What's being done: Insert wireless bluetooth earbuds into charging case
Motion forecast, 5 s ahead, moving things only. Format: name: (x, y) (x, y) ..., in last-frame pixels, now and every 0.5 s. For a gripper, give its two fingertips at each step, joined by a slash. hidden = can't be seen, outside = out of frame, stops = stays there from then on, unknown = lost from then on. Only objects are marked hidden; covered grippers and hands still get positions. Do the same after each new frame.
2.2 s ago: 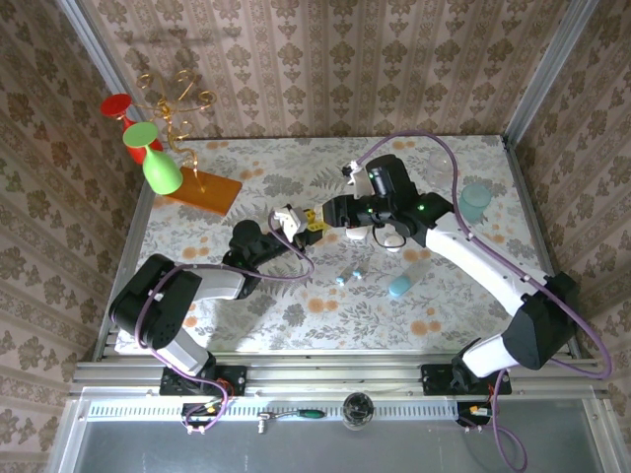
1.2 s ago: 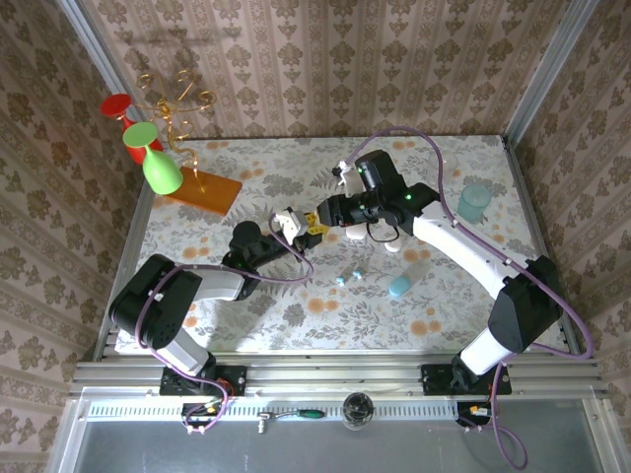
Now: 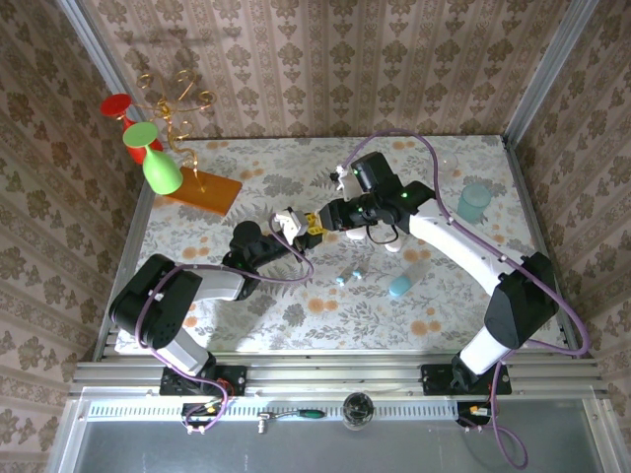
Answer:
white charging case: (321, 216) (321, 216) (321, 214) (321, 214) (322, 214) (321, 215) (320, 216) (322, 221) (329, 229) stops
white earbud: hidden (321, 218) hidden hidden (324, 218) (323, 219) hidden hidden (335, 232) (338, 235) hidden
robot's left gripper: (325, 220)/(328, 224) (325, 219)/(328, 223) (321, 216)/(325, 221) (322, 217)/(326, 221) (322, 219)/(326, 224) (322, 219)/(325, 224) (323, 220)/(326, 224) (321, 221)/(324, 225) (330, 233)/(332, 238) (330, 233)/(332, 238) (331, 228)/(333, 233)
robot's right gripper: (320, 220)/(327, 218) (322, 219)/(326, 219) (320, 217)/(323, 218) (320, 211)/(333, 216) (336, 211)/(338, 212) (328, 220)/(330, 221) (322, 224)/(325, 224) (321, 216)/(335, 217) (322, 207)/(350, 204) (327, 220)/(353, 215) (335, 233)/(357, 221)

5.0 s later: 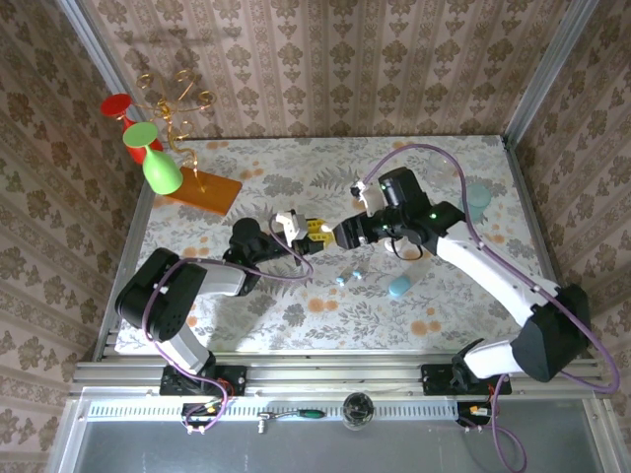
white charging case: (332, 232) (334, 235) (333, 238) (349, 227) (370, 213) (380, 217) (387, 224) stops
robot's left gripper: (331, 228)/(333, 233) (333, 234)/(334, 239) (334, 237)/(335, 243) (322, 226)/(329, 249) (297, 220)/(314, 246) (295, 222)/(316, 251) (292, 228)/(313, 255) (298, 235)/(322, 261) (366, 244)/(388, 273) (387, 264)/(408, 289) (390, 274)/(408, 295)
robot's right gripper: (335, 233)/(357, 221) (343, 251)/(348, 225) (339, 244)/(340, 235) (340, 242)/(341, 237) (367, 214)/(371, 212) (387, 223)/(391, 224) (381, 218)/(402, 222) (399, 239)/(432, 247) (443, 250)/(468, 271) stops

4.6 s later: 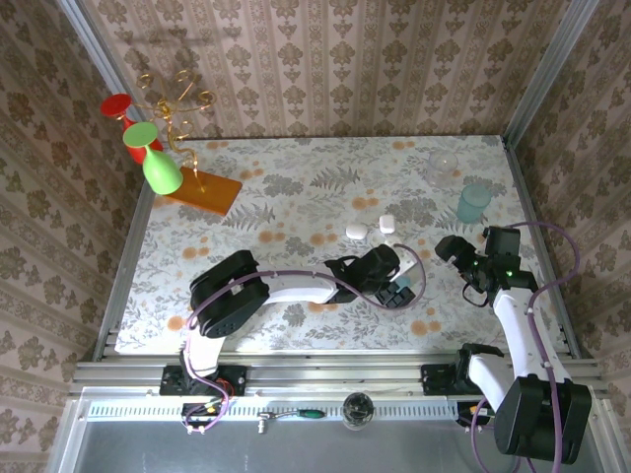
light blue charging case: (399, 286) (400, 286) (400, 286) (399, 284) (398, 283) (400, 284) (386, 274) (362, 257) (342, 252) (335, 252) (335, 248)
robot's left gripper: (389, 266)/(410, 291) (390, 276)/(407, 295) (392, 279)/(403, 293) (373, 273)/(382, 287) (381, 265)/(395, 291) (391, 271)/(405, 293) (394, 278)/(401, 287) (361, 251)/(368, 261) (334, 242)/(339, 254) (337, 248)/(340, 261) (335, 241)/(339, 253)
robot's right gripper: (443, 247)/(467, 267) (442, 248)/(465, 268) (442, 248)/(466, 267) (439, 243)/(462, 261) (442, 245)/(464, 264) (445, 246)/(468, 265) (446, 247)/(468, 266) (431, 245)/(446, 262) (372, 241)/(381, 252) (339, 239)/(346, 247) (338, 242)/(342, 248)

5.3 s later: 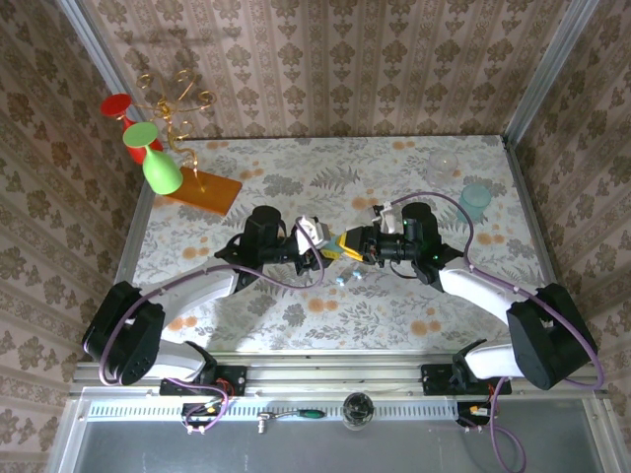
light blue charging case: (334, 245) (340, 233) (343, 222) (343, 219) (343, 219) (344, 220) (343, 222) (340, 229) (336, 236) (333, 235) (329, 229)
robot's left gripper: (335, 241)/(339, 253) (328, 223)/(340, 256) (326, 214)/(339, 242) (335, 207)/(346, 230) (343, 211)/(350, 230) (346, 216)/(350, 229) (346, 219)/(350, 231) (338, 228)/(341, 240) (337, 234)/(340, 246) stops
robot's right gripper: (337, 242)/(340, 246) (350, 231)/(351, 235) (352, 217)/(351, 222) (352, 217)/(351, 222) (352, 217)/(351, 222) (352, 218)/(350, 222) (358, 213)/(356, 227) (366, 218)/(381, 213) (337, 247)/(354, 220) (343, 224)/(365, 201) (357, 210)/(381, 194)

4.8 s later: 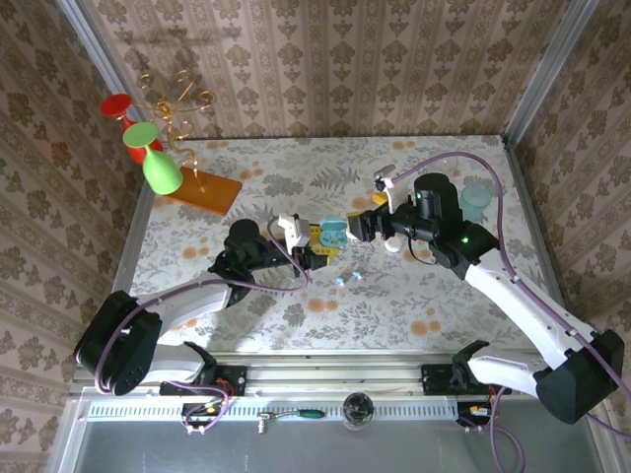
light blue charging case: (333, 233) (319, 223) (315, 221) (315, 224) (316, 226) (317, 227) (317, 228) (319, 228) (324, 229) (331, 232) (334, 231)
light blue earbud: (357, 274) (357, 274) (357, 274) (357, 274) (357, 274) (356, 276) (355, 278) (367, 271) hidden hidden (354, 235)
robot's left gripper: (334, 236)/(337, 248) (321, 225)/(325, 237) (317, 224)/(321, 235) (317, 227)/(321, 239) (318, 229)/(322, 240) (319, 230)/(323, 241) (320, 231)/(324, 242) (321, 232)/(326, 243) (324, 233)/(329, 244) (331, 237)/(335, 247) (336, 235)/(338, 245)
robot's right gripper: (349, 214)/(372, 196) (381, 216)/(401, 216) (353, 259)/(370, 261) (340, 261)/(357, 262) (343, 269)/(358, 269) (346, 274)/(357, 275) (351, 275)/(356, 276) (364, 268)/(368, 268) (380, 255)/(384, 256) (383, 251)/(388, 252) (355, 230)/(359, 229)

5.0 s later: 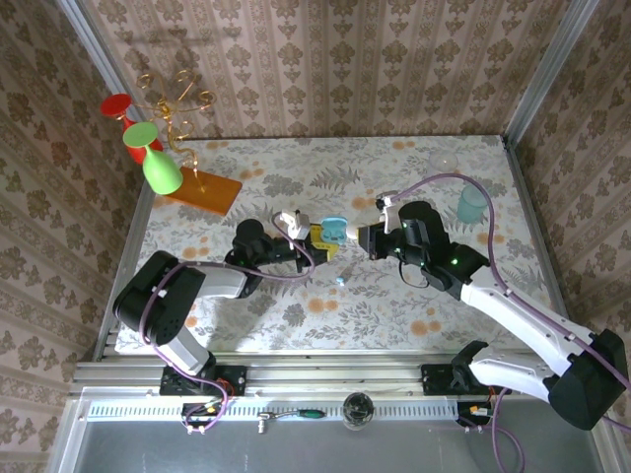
light blue charging case: (334, 231) (334, 231) (331, 229) (317, 222) (304, 223) (299, 227) (300, 229) (307, 234) (307, 233) (310, 230) (324, 236)
light blue earbud: (355, 235) (340, 236) (335, 235) (322, 228) (310, 229) (305, 233) (306, 235) (312, 238) (312, 238) (316, 235) (329, 240)
light blue earbud: (340, 281) (340, 281) (340, 281) (340, 281) hidden (340, 281) (340, 284) (338, 291) (339, 288) (344, 267) (335, 234)
robot's left gripper: (335, 235)/(338, 245) (336, 236)/(338, 247) (336, 234)/(338, 245) (323, 228)/(326, 238) (304, 226)/(308, 237) (301, 230)/(305, 241) (301, 232)/(305, 243) (308, 237)/(312, 248) (308, 236)/(312, 247) (308, 233)/(314, 243) (326, 238)/(331, 249)
robot's right gripper: (358, 229)/(361, 228) (339, 231)/(342, 229) (336, 234)/(344, 228) (348, 232)/(363, 225) (339, 264)/(354, 262) (324, 272)/(337, 270) (330, 277)/(339, 276) (334, 285)/(340, 284) (335, 286)/(340, 285) (345, 262)/(350, 261) (338, 229)/(343, 229)

